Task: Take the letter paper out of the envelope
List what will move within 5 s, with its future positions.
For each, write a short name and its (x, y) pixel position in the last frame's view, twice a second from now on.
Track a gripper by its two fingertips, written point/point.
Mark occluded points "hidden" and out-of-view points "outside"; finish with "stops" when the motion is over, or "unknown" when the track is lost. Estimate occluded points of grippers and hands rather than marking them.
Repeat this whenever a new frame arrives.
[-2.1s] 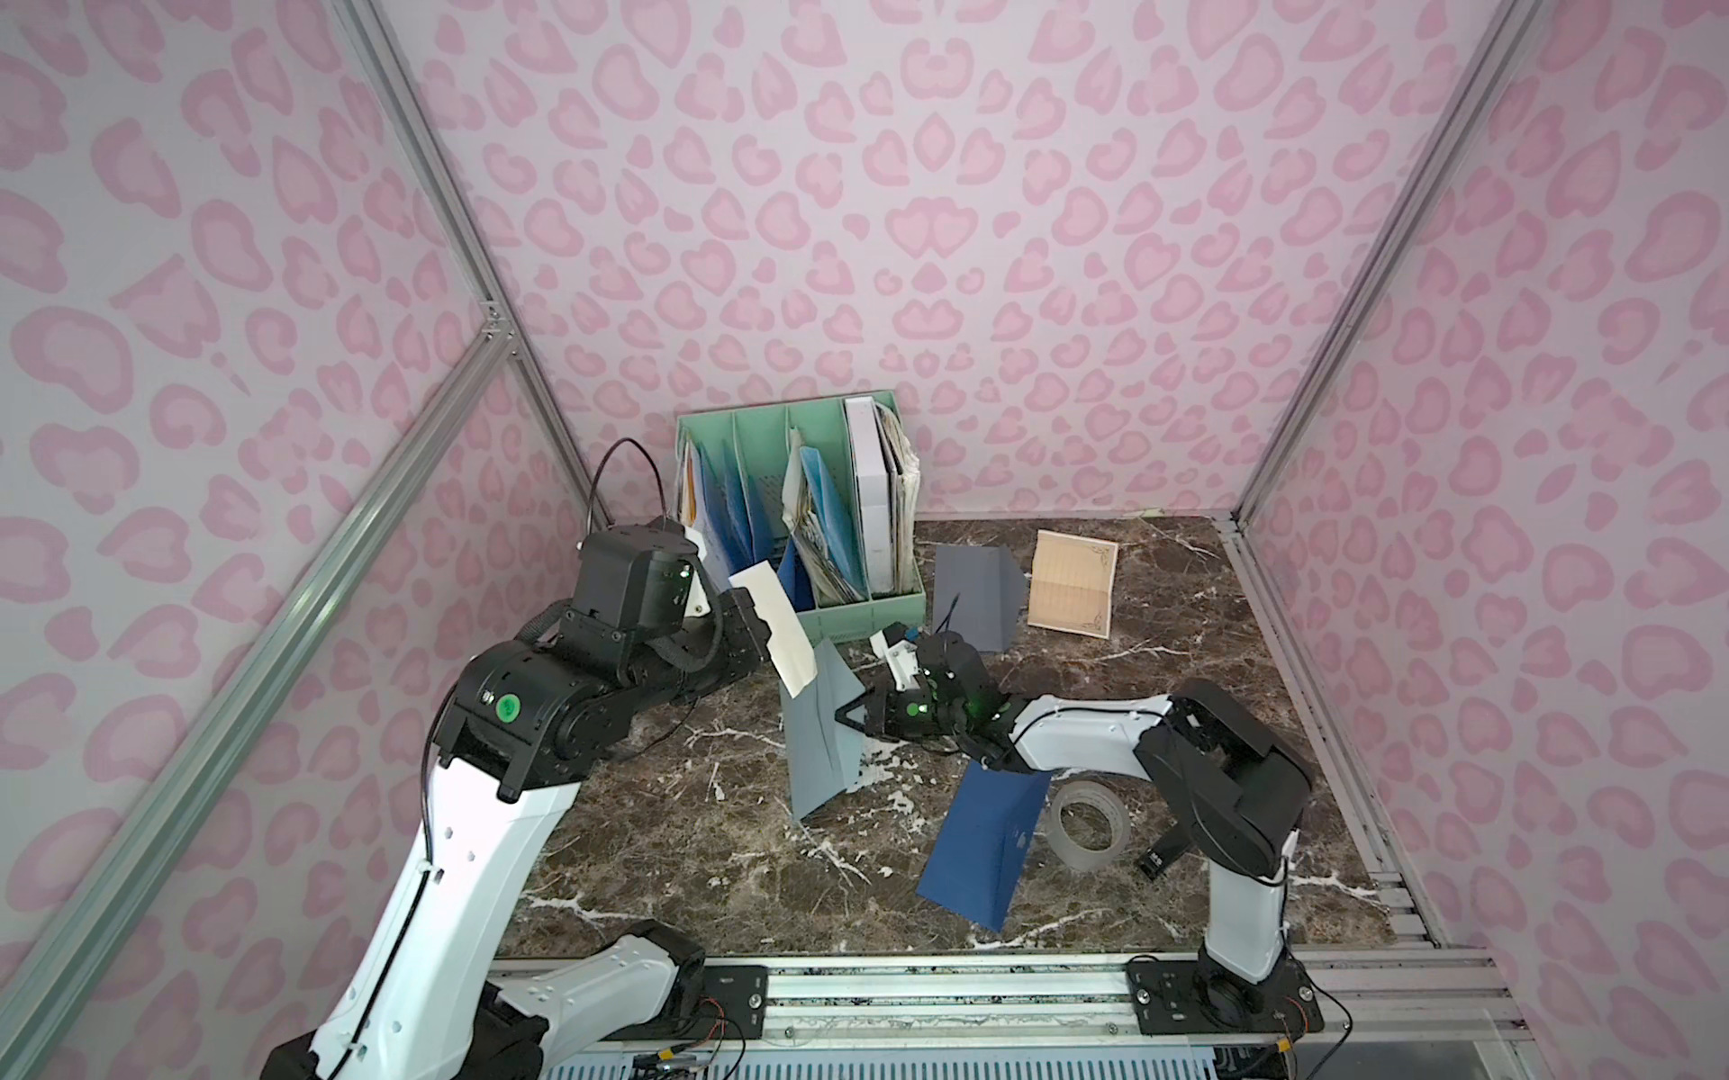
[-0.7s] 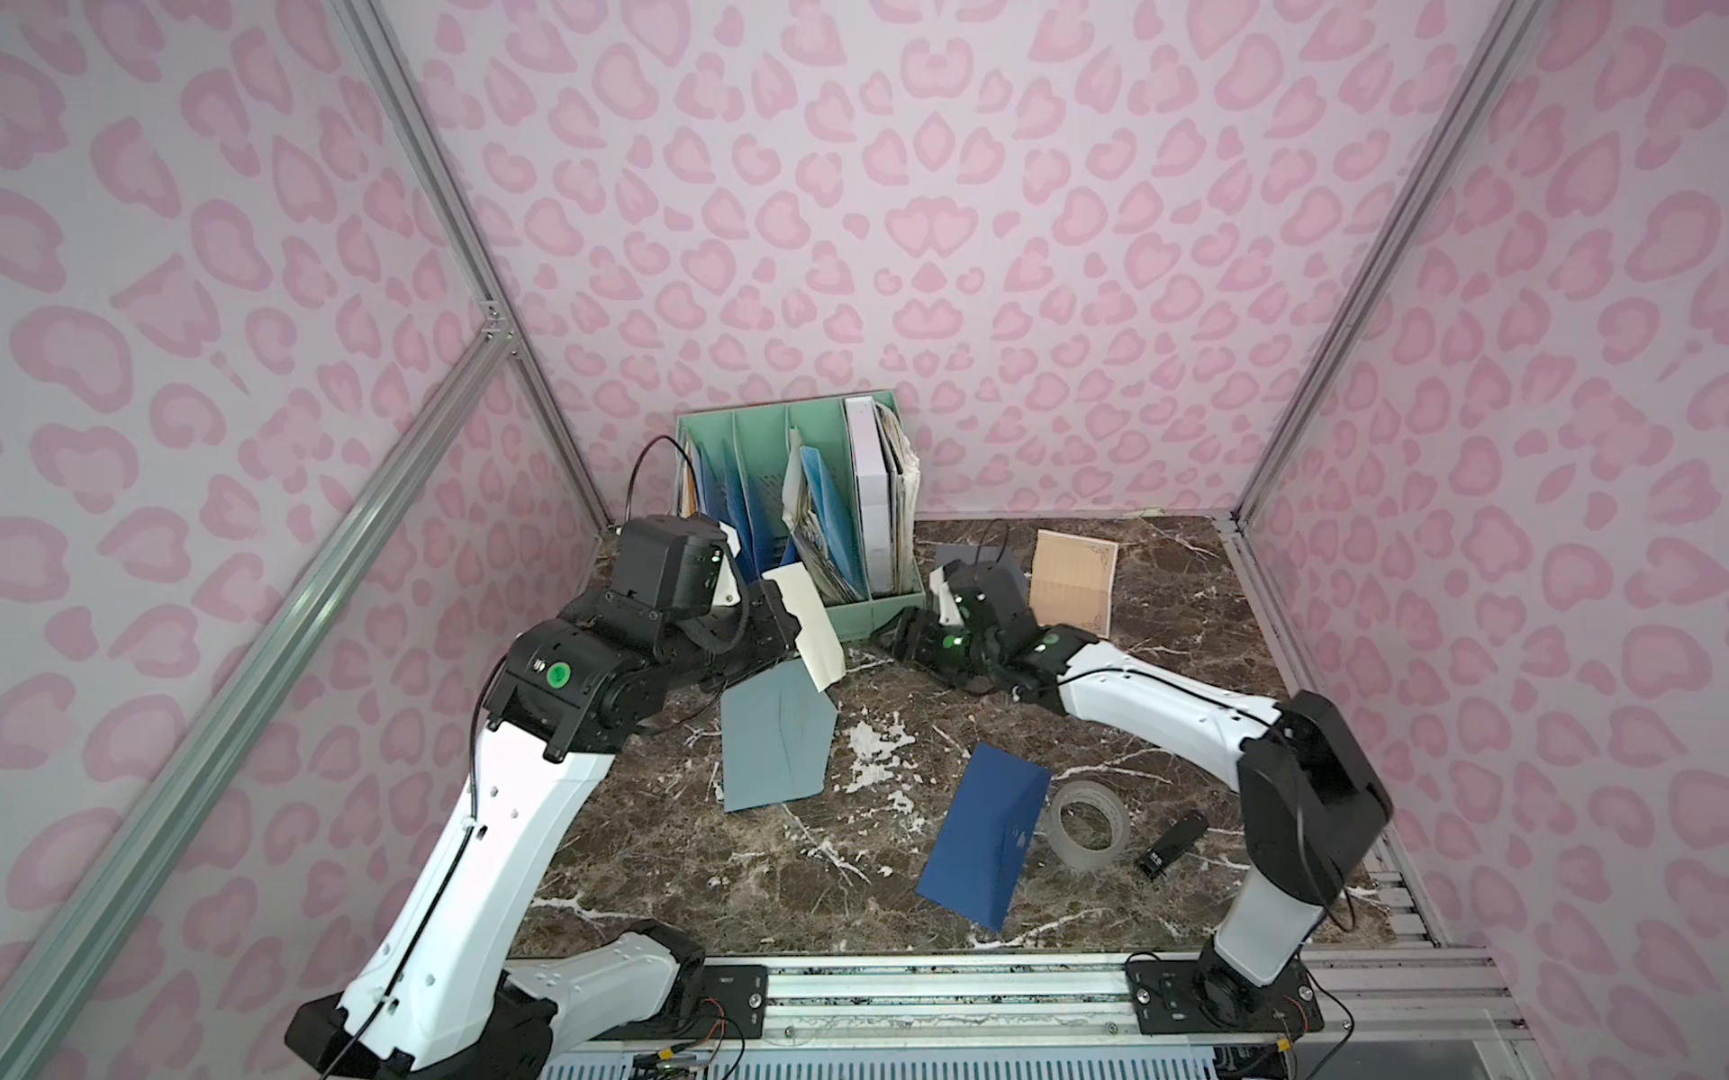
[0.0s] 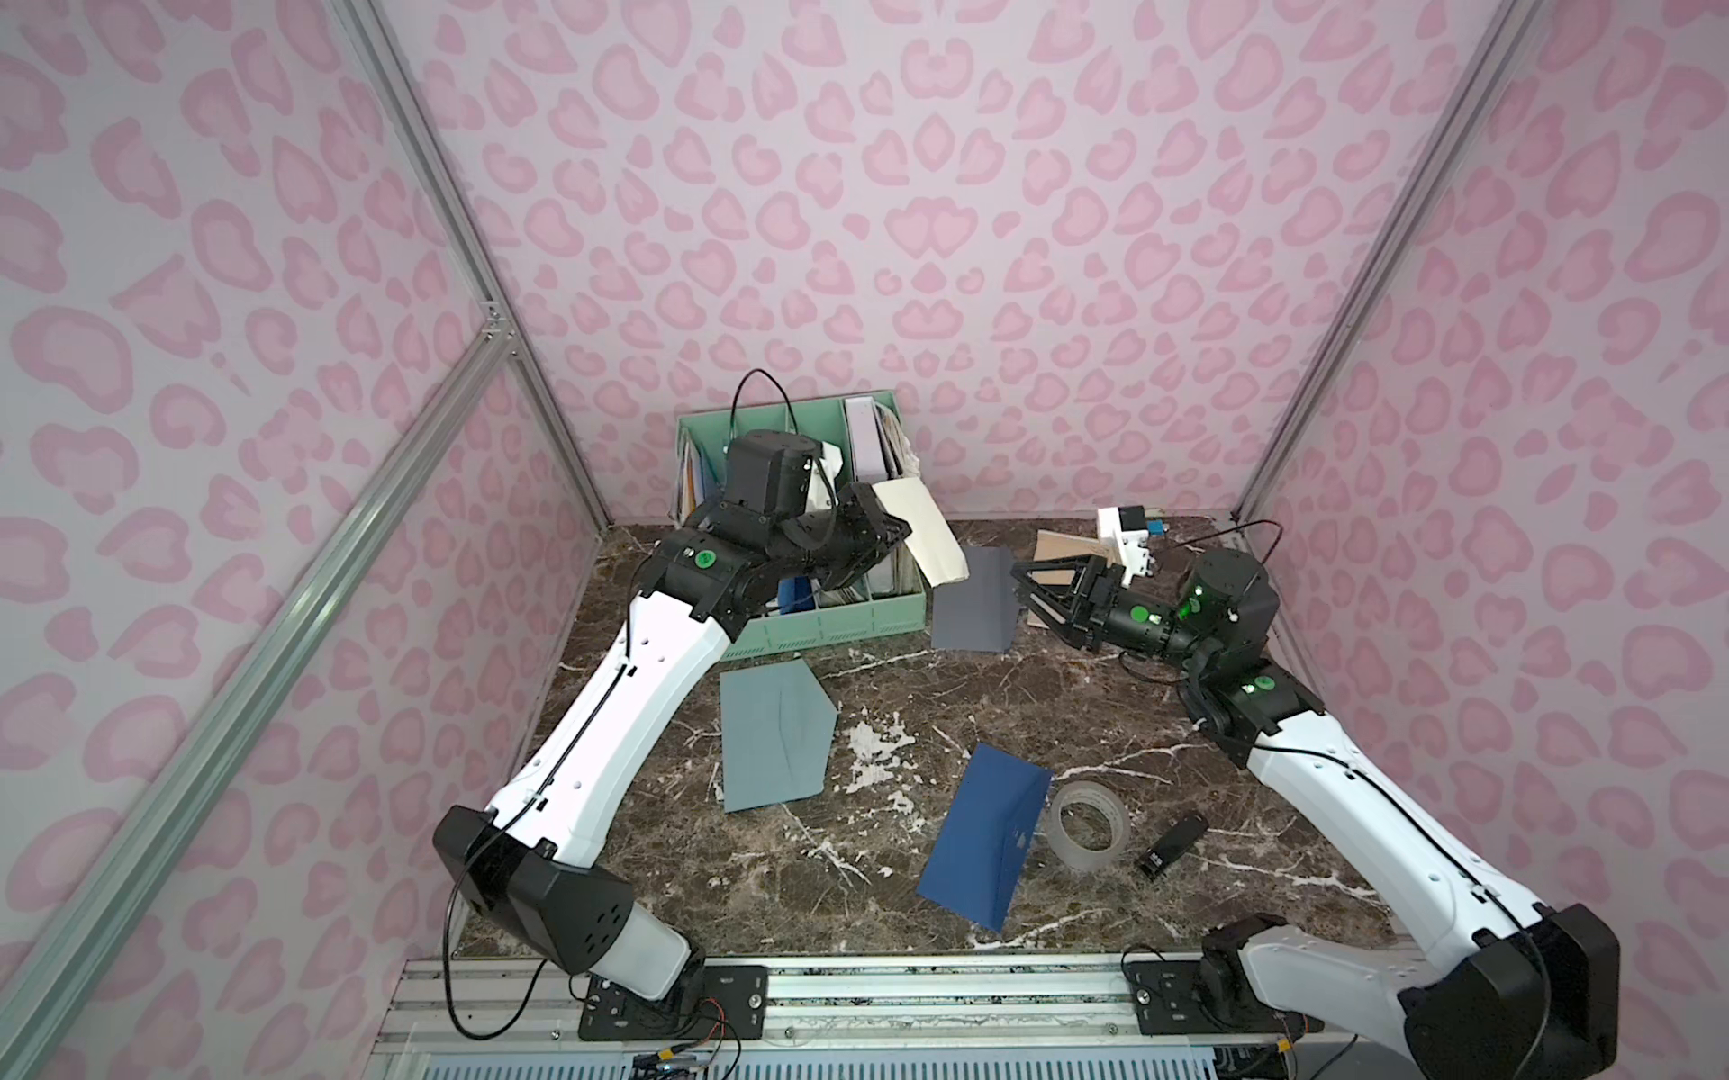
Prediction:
cream folded letter paper: (921, 529) (954, 504) (971, 494) (969, 494) (969, 493) (974, 489) (976, 488) (978, 491) (975, 510) (983, 521) (991, 511)
robot's left gripper: (908, 529)/(909, 528) (950, 497)/(951, 495) (958, 495)/(959, 494) (958, 496)/(959, 494) (958, 493)/(959, 491) (960, 493)/(961, 491) (963, 495)/(964, 493) (970, 498)/(971, 496) (973, 502)/(974, 500) (976, 515)/(978, 513) (978, 523)/(979, 521)
robot's right gripper: (1014, 569)/(1017, 589) (1033, 544)/(1024, 570) (1033, 520)/(1020, 545) (1029, 508)/(1016, 534) (1029, 512)/(1017, 537) (1038, 505)/(1025, 530) (1039, 501)/(1024, 526) (1027, 503)/(1011, 531) (1013, 511)/(995, 542) (1012, 515)/(994, 548) (1012, 514)/(1000, 535)

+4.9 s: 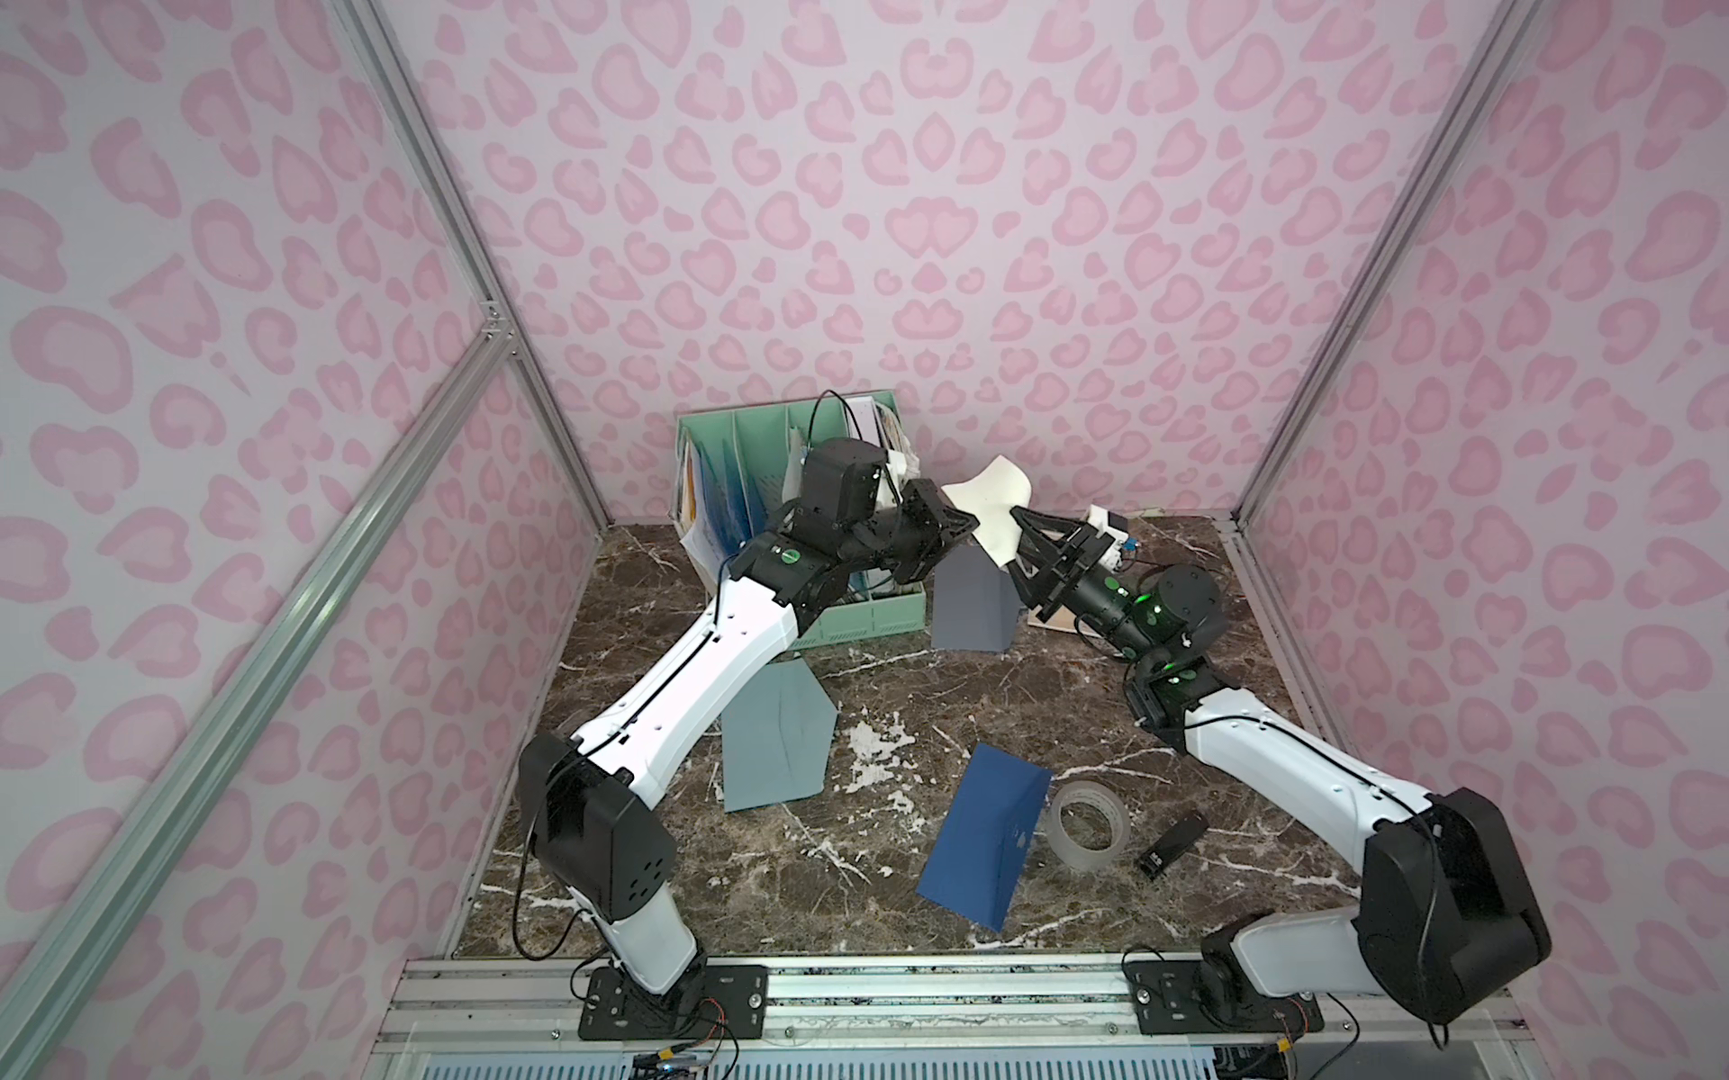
cream folded letter paper: (989, 510) (1000, 513) (1010, 494) (992, 573) (984, 593) (977, 588) (975, 591) (961, 577) (949, 538) (955, 651) (957, 724)
robot's left gripper: (978, 523)/(979, 521) (978, 520)/(979, 519) (954, 540)/(986, 496) (875, 573)/(903, 505) (913, 622)/(945, 561) (935, 620)/(955, 579) (945, 585)/(946, 583) (937, 535)/(937, 534) (914, 496)/(914, 495) (915, 479)/(916, 478) (867, 629)/(884, 610)
robot's right gripper: (1013, 510)/(998, 536) (1016, 512)/(1014, 518) (1018, 487)/(1018, 488) (1024, 589)/(1024, 588) (982, 612)/(983, 611) (980, 614)/(980, 613) (983, 623)/(983, 622) (979, 669)/(1003, 623) (1054, 591)/(1088, 583) (989, 544)/(986, 570) (1001, 599)/(1019, 609)

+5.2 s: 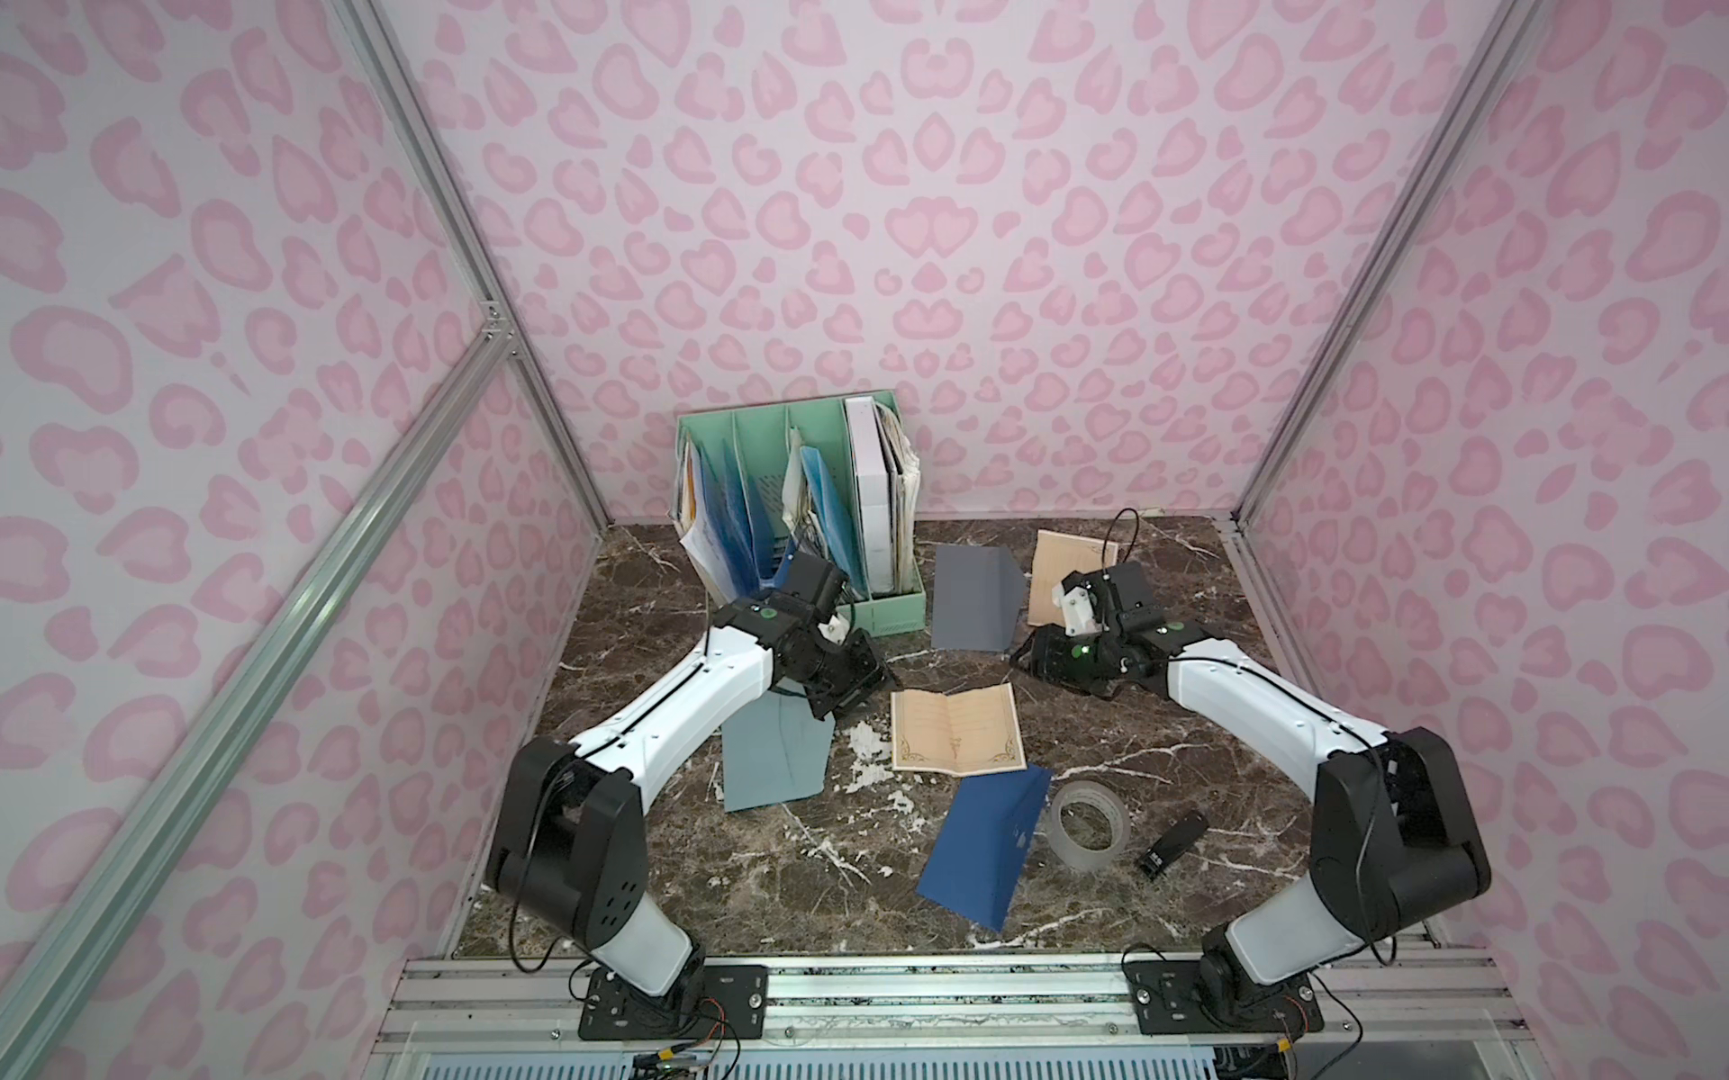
cream folded letter paper: (956, 729) (956, 729) (956, 729) (955, 723) (946, 717) (929, 708) (925, 706) (928, 714) (913, 715) stops
robot's left gripper: (879, 706)/(901, 688) (860, 751)/(906, 728) (880, 744)/(916, 723) (898, 738)/(899, 738) (876, 736)/(877, 735) (839, 709)/(874, 695) (826, 699)/(857, 686) (822, 721)/(853, 708) (825, 727)/(855, 715) (845, 716)/(874, 703) (843, 723)/(872, 712)
robot's right gripper: (1013, 661)/(1038, 670) (1012, 712)/(1033, 723) (1003, 718)/(1015, 730) (1003, 708)/(1004, 708) (984, 700)/(985, 700) (968, 687)/(968, 688) (955, 669)/(956, 669) (952, 671)/(953, 670) (929, 658)/(940, 640) (952, 604)/(975, 589) (964, 750)/(1021, 744)

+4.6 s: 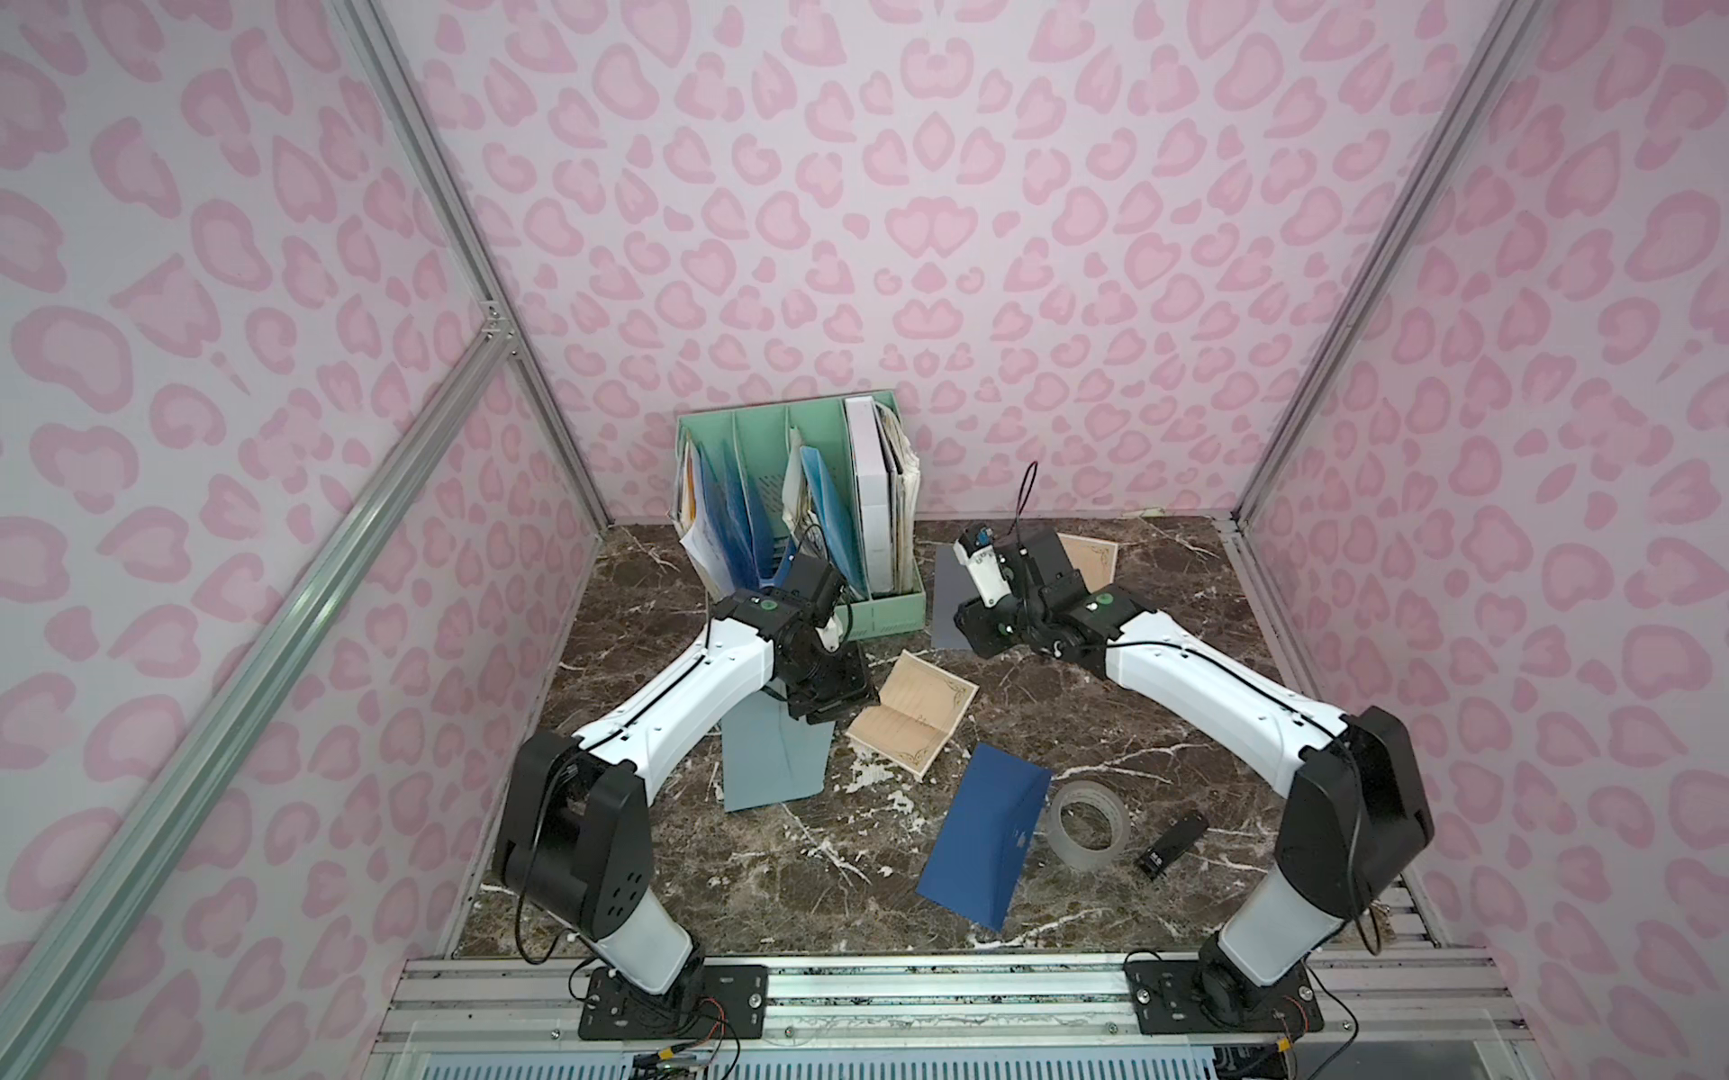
cream folded letter paper: (910, 715) (911, 715) (913, 715) (913, 715) (913, 715) (870, 710) (870, 707) (870, 707) (871, 708) (873, 710) (885, 714)
dark blue envelope: (983, 837) (983, 837) (983, 837) (979, 834) (964, 823) (975, 710) (1046, 639) stops
robot's left gripper: (849, 714)/(878, 702) (838, 735)/(868, 725) (840, 755)/(870, 746) (843, 754)/(870, 746) (848, 749)/(872, 742) (880, 694)/(911, 681) (784, 678)/(818, 669) (769, 717)/(803, 700) (797, 708)/(817, 694) (807, 714)/(808, 714) (828, 739)/(829, 738)
robot's right gripper: (955, 622)/(980, 610) (962, 775)/(1027, 771) (982, 823)/(1034, 839) (992, 835)/(1026, 845) (1006, 825)/(1009, 826) (1022, 707)/(1023, 707) (1090, 655)/(1091, 655) stops

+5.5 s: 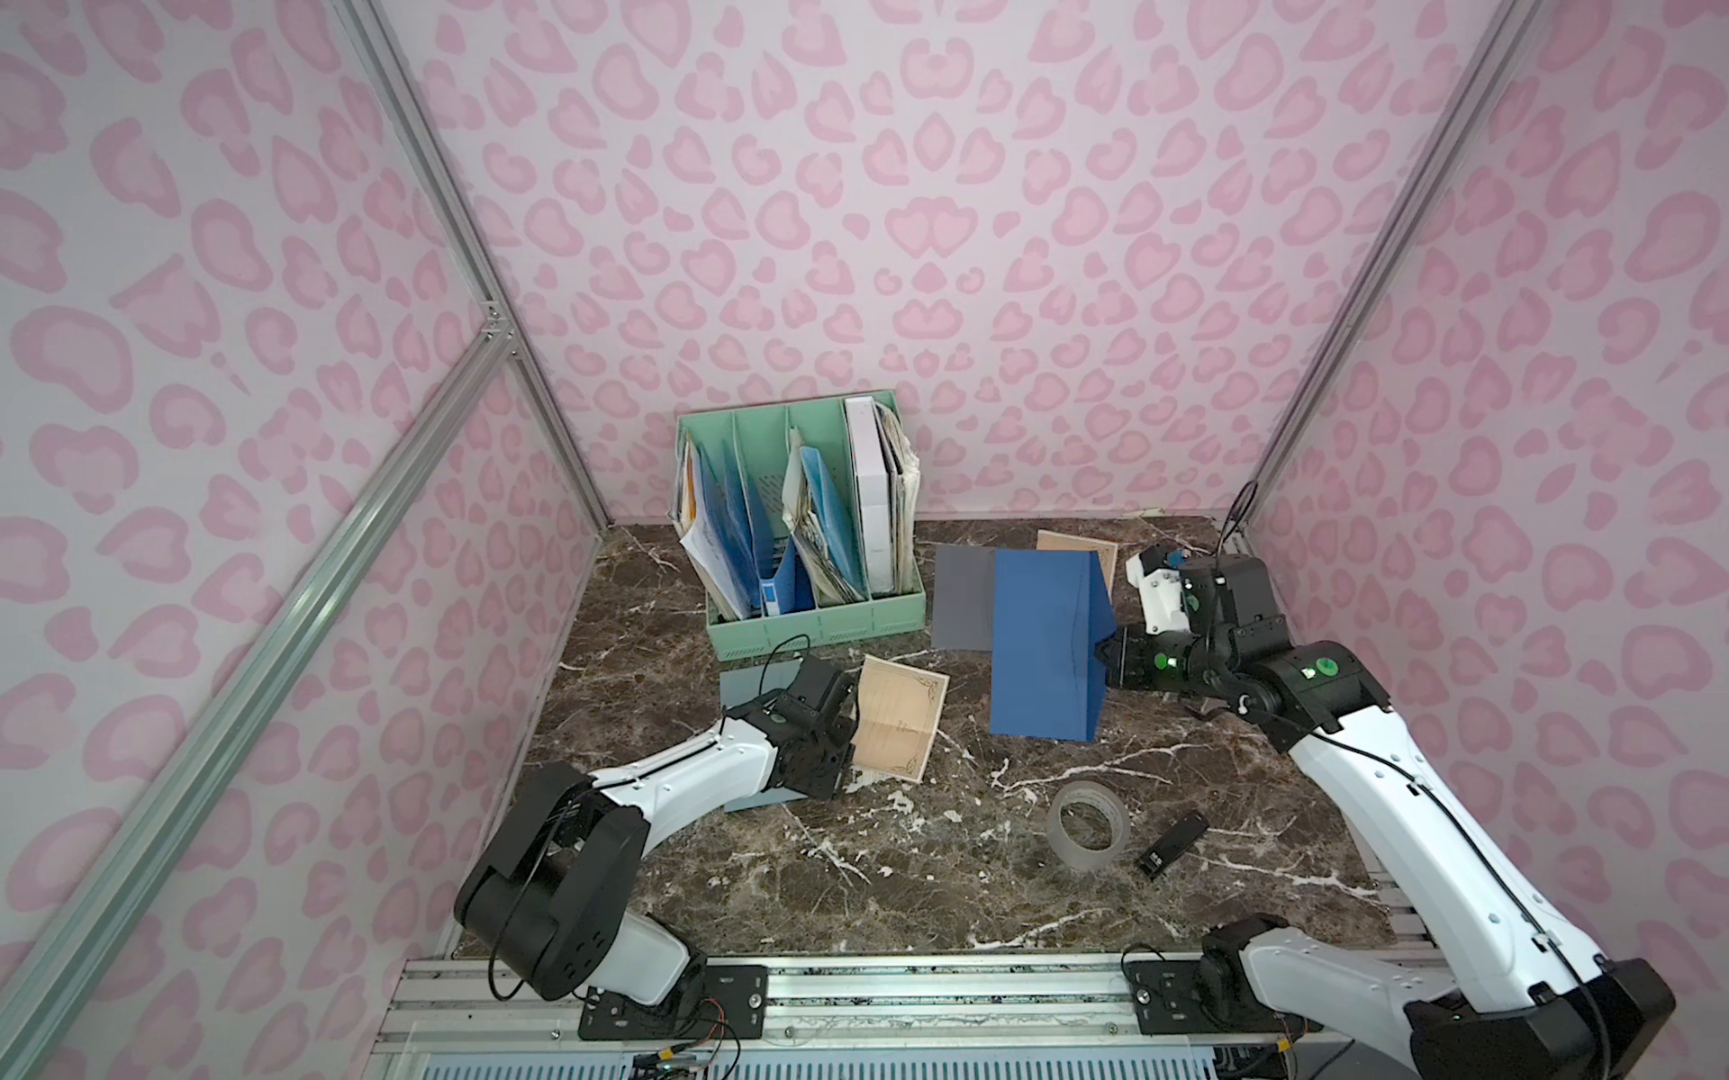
dark blue envelope: (1051, 645) (1046, 659) (1029, 647) (996, 643) (996, 644) (1005, 653) (1009, 659) (1001, 672) stops
robot's left gripper: (845, 760)/(845, 759) (835, 774)/(858, 717) (858, 672)/(889, 640) (963, 616)/(1004, 597) (968, 623)/(1013, 614) (966, 630)/(999, 627) (964, 633)/(979, 629) (948, 655)/(968, 642) (964, 663)/(976, 643) (973, 650)/(983, 627) (976, 666)/(990, 632)
robot's right gripper: (1097, 649)/(1098, 649) (1095, 667)/(1096, 667) (1074, 652)/(1075, 652) (1036, 641)/(1037, 641) (1023, 639)/(1024, 638) (1022, 647)/(1023, 647) (1017, 653)/(1018, 653) (1014, 671)/(1015, 671) (998, 680)/(999, 680) stops

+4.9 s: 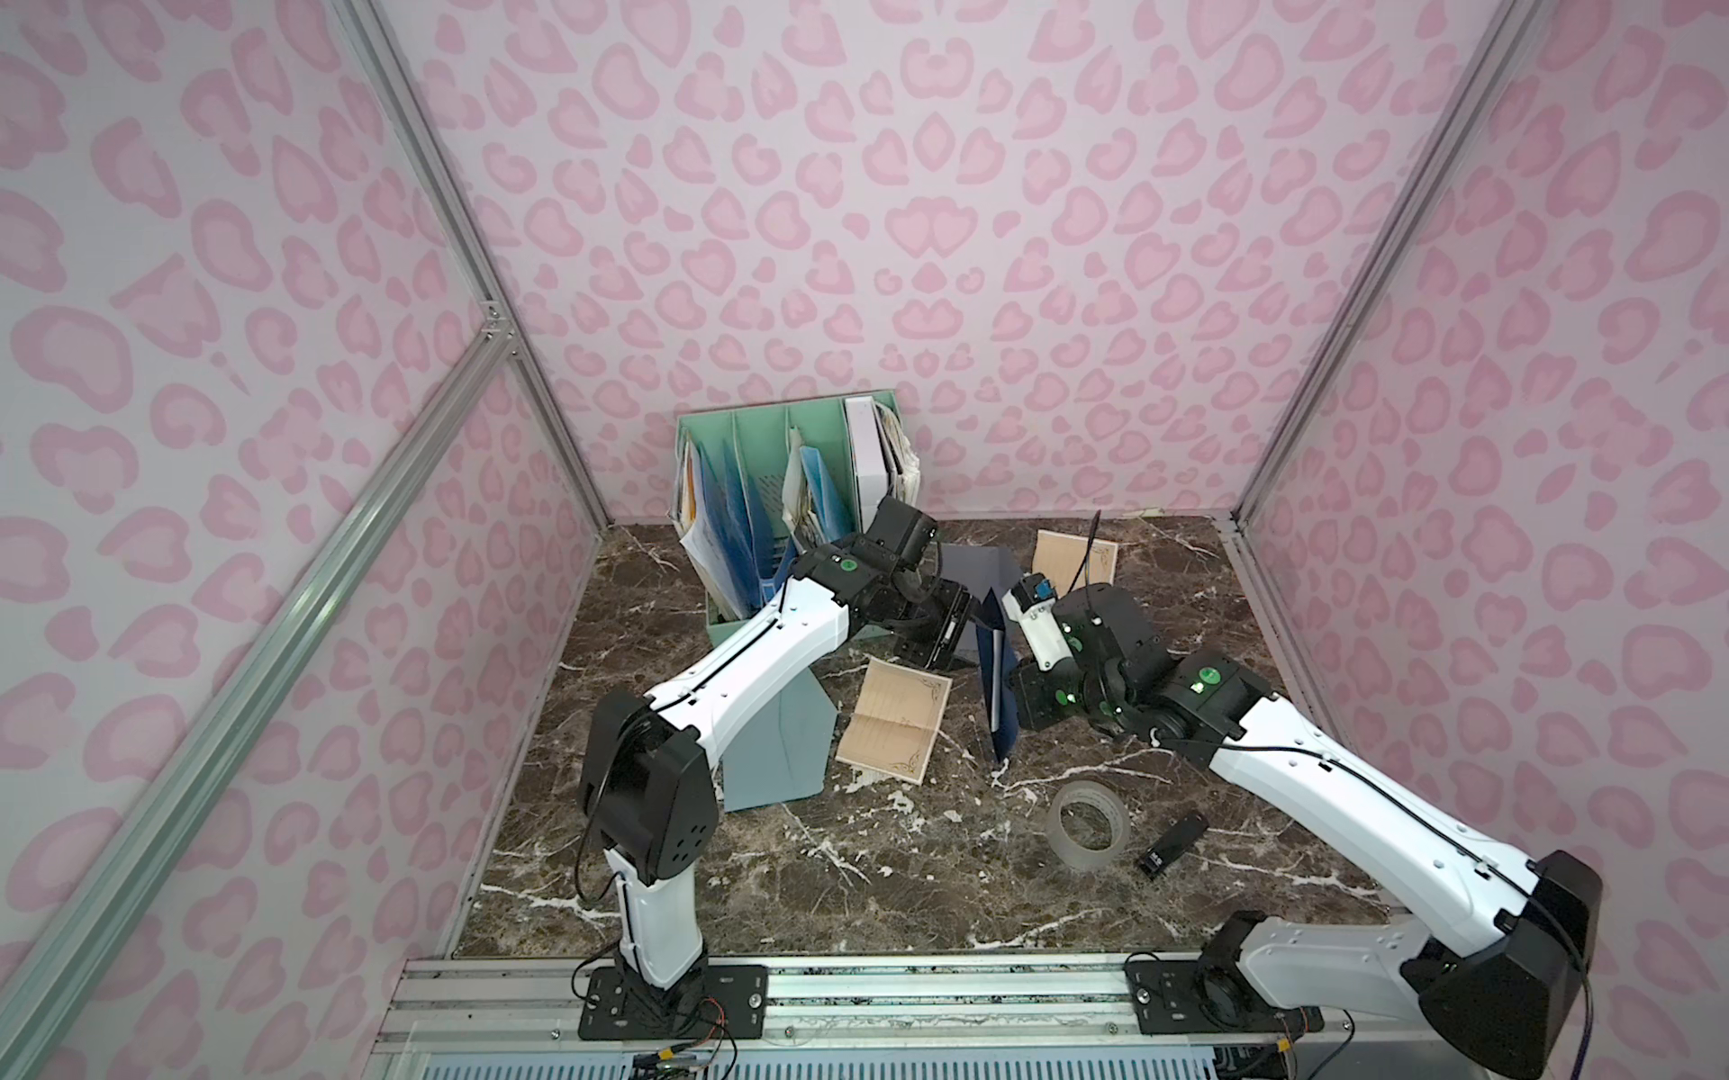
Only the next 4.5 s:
robot's left gripper: (976, 662)/(990, 628) (992, 628)/(998, 608) (1011, 586)/(1012, 584) (1009, 619)/(1010, 617) (1012, 639)/(1014, 638) (1005, 641)/(1007, 640) (990, 644)/(992, 643) (986, 646)/(989, 645) (978, 646)/(988, 643) (971, 652)/(984, 648)

